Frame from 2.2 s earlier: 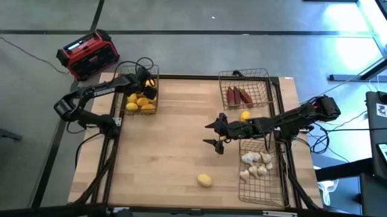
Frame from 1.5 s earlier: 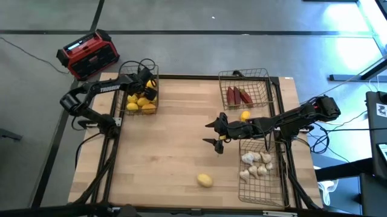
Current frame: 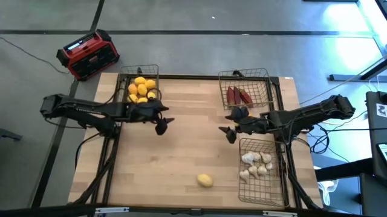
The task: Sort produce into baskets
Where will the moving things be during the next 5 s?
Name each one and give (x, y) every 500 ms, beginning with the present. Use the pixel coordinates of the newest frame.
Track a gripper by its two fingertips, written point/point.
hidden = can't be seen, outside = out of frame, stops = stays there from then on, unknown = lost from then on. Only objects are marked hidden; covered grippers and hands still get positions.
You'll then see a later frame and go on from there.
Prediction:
yellow lemon: (245, 116) (245, 116) (245, 116) (244, 115) hidden hidden (224, 120) (213, 125) (196, 128) (190, 129) (189, 131)
robot's left gripper: (169, 109)/(174, 119) (173, 114)/(177, 124) (173, 114)/(177, 124) (173, 114)/(177, 124) (173, 113)/(177, 123) (173, 113)/(177, 123) (173, 113)/(177, 123) (174, 116)/(178, 125) (184, 124)/(187, 130) (187, 127)/(190, 133) (191, 126)/(193, 133)
robot's right gripper: (219, 127)/(225, 118) (233, 128)/(241, 120) (240, 120)/(250, 115) (240, 116)/(251, 114) (239, 117)/(249, 114) (238, 118)/(246, 116) (221, 125)/(225, 121) (210, 130)/(214, 124) (195, 133)/(197, 125) (189, 134)/(191, 126) (188, 136)/(190, 128)

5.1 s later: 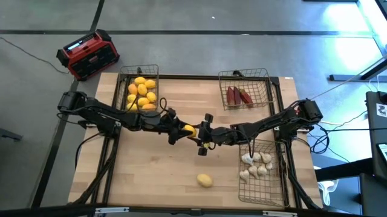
yellow lemon: (189, 131) (189, 131) (183, 125) (168, 105) (150, 88) (140, 82) hidden hidden (146, 86) stops
robot's left gripper: (191, 127)/(193, 133) (191, 128)/(192, 133) (186, 122)/(187, 127) (170, 102)/(173, 108) (153, 84)/(159, 89) (145, 82)/(152, 85) (141, 80)/(148, 83) (142, 83)/(149, 86) (145, 85)/(151, 88) (144, 85)/(151, 89) (142, 82)/(151, 87)
robot's right gripper: (188, 136)/(190, 128) (187, 136)/(190, 127) (194, 139)/(196, 127) stops

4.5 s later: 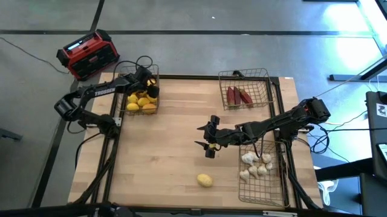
pale yellow lemon: (205, 180) (205, 180) (205, 180) (205, 180) (205, 180) (205, 180) (203, 180) (200, 180) (197, 180) (195, 181) (194, 184)
robot's left gripper: (144, 85)/(151, 89) (142, 82)/(151, 87) (153, 85)/(160, 92) (167, 107)/(169, 116) (180, 128)/(180, 140) (186, 142)/(185, 153) stops
robot's right gripper: (195, 141)/(197, 129) (195, 141)/(197, 129) (195, 142)/(197, 130) (200, 160)/(199, 148) (209, 176)/(208, 164) (206, 186)/(205, 174) (210, 185)/(209, 174) (204, 181)/(202, 170) (203, 181)/(198, 170) (201, 182)/(195, 172) (200, 186)/(193, 177)

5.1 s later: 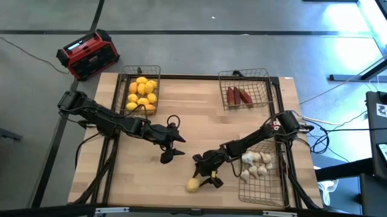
pale yellow lemon: (193, 184) (193, 176) (192, 158) (191, 154) (191, 154) (190, 154) (190, 154) (189, 153) (181, 136) (167, 111) (149, 87)
robot's left gripper: (185, 143)/(185, 154) (185, 143)/(184, 154) (185, 142)/(184, 153) (185, 140)/(185, 152) (189, 143)/(189, 154) (190, 149)/(190, 160) (192, 151)/(191, 162) (192, 152)/(191, 160) (184, 140)/(184, 149) (166, 108)/(170, 116) (144, 89)/(152, 94)
robot's right gripper: (199, 186)/(193, 178) (200, 179)/(196, 171) (198, 160)/(197, 151) (197, 157)/(196, 148) (195, 157)/(195, 147) (195, 157)/(194, 146) (194, 157)/(194, 145) (191, 155)/(191, 144) (198, 149)/(199, 137) (197, 147)/(200, 136) (196, 149)/(201, 140)

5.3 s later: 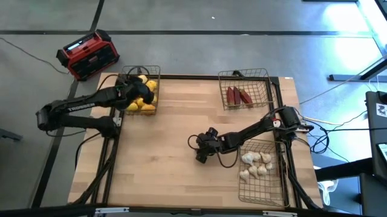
robot's left gripper: (137, 83)/(146, 87) (136, 78)/(144, 82) (135, 80)/(143, 84) (135, 82)/(143, 85) (134, 82)/(143, 86) (135, 80)/(145, 86) (148, 85)/(156, 93) (163, 104)/(166, 114) (163, 124)/(163, 125) (156, 120)/(156, 121) (155, 120)/(155, 120)
robot's right gripper: (195, 148)/(200, 139) (194, 148)/(199, 139) (194, 147)/(199, 138) (194, 147)/(199, 137) (194, 147)/(199, 137) (193, 147)/(198, 138) (193, 146)/(198, 136) (197, 142)/(200, 131) (213, 134)/(214, 130) (227, 127)/(227, 126) (228, 130)/(228, 129)

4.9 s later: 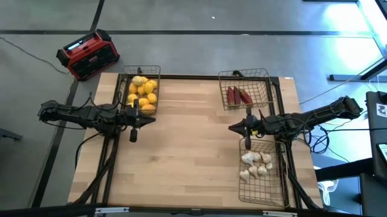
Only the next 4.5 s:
robot's right gripper: (228, 128)/(229, 127) (232, 134)/(232, 133) (242, 130)/(242, 129) (243, 125)/(243, 124) stops

